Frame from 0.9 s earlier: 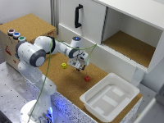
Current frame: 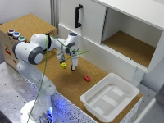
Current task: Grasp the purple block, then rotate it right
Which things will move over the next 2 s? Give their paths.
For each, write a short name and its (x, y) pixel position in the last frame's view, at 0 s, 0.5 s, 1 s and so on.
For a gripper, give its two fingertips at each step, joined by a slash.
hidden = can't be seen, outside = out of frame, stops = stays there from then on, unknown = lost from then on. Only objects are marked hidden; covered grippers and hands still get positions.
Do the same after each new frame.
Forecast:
purple block: (73, 68) (75, 70) (78, 72) stops
gripper: (74, 65)/(74, 63) (76, 68)/(77, 66) (79, 70)/(81, 68) (79, 70)/(81, 68) (77, 69)/(80, 65)

